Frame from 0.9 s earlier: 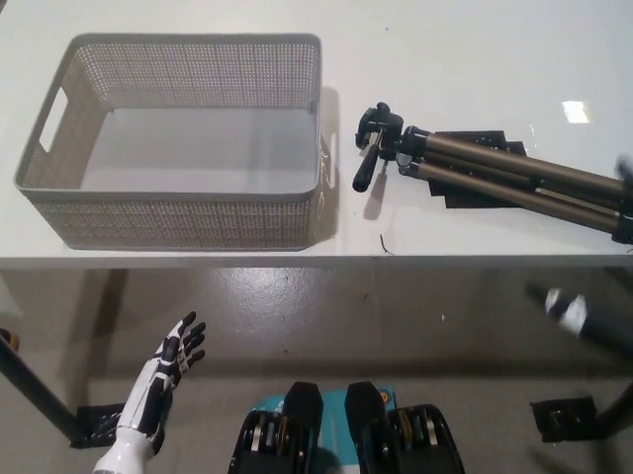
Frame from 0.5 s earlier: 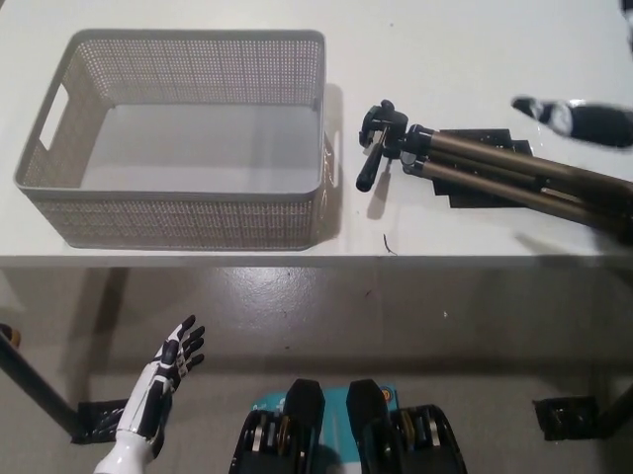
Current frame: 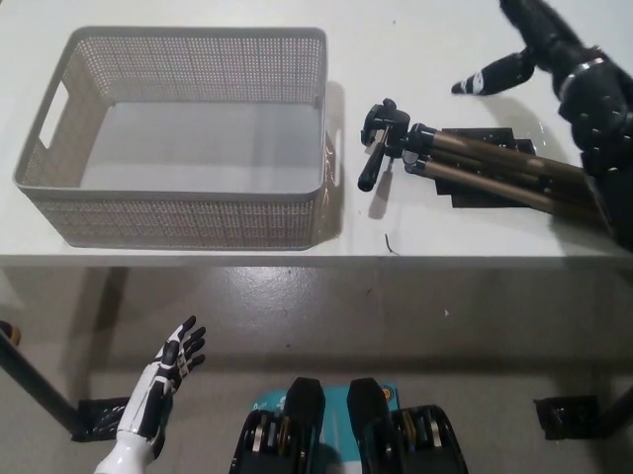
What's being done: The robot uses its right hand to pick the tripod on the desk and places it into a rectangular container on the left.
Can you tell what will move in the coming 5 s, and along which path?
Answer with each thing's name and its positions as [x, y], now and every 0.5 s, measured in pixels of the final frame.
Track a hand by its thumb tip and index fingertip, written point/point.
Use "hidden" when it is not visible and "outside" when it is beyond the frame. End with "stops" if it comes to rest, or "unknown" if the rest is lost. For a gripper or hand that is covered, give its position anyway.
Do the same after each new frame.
folded bronze and black tripod: [516, 176] [516, 176] [520, 177] [522, 178] [523, 154] [515, 68] [462, 0] [420, 0] [361, 0] [321, 8] [279, 106]
left robot hand: [173, 342]/[194, 317] [167, 332]/[189, 304] [167, 326]/[190, 297] [169, 318]/[192, 290] [170, 315]/[195, 287] [172, 318]/[197, 288] [176, 323]/[201, 294] [178, 334]/[204, 305] [182, 340]/[207, 311] [186, 342]/[212, 312] [202, 342]/[229, 313]
right robot hand: [453, 90]/[480, 0] [462, 173]/[468, 84] [471, 203]/[468, 128] [475, 202]/[476, 145] [478, 173]/[481, 118] [475, 82]/[482, 27] [431, 6]/[442, 0] outside outside [253, 27]/[247, 0] [216, 135]/[191, 74]

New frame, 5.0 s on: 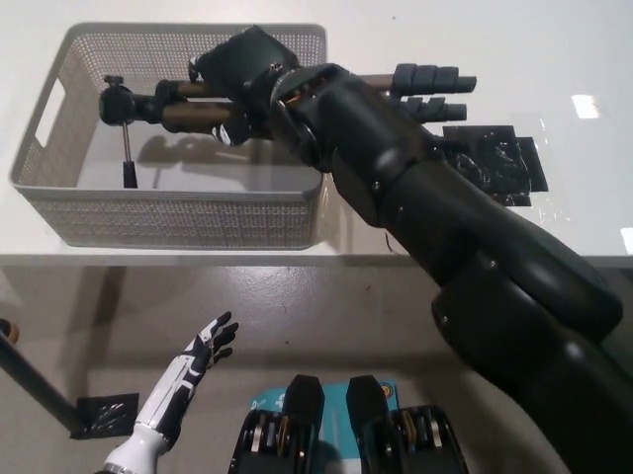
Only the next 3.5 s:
folded bronze and black tripod: [279, 106] [265, 133] [243, 136] stops
left robot hand: [202, 342]/[229, 313] [222, 340]/[249, 313] [230, 342]/[259, 316] [232, 347]/[261, 321] [229, 354]/[258, 329] [226, 365]/[254, 340] [219, 369]/[247, 343] [213, 364]/[240, 339]
right robot hand: [216, 135]/[191, 74] [209, 141]/[179, 54] [200, 93]/[163, 0] outside outside outside [509, 376]/[567, 295] [454, 446]/[497, 375]

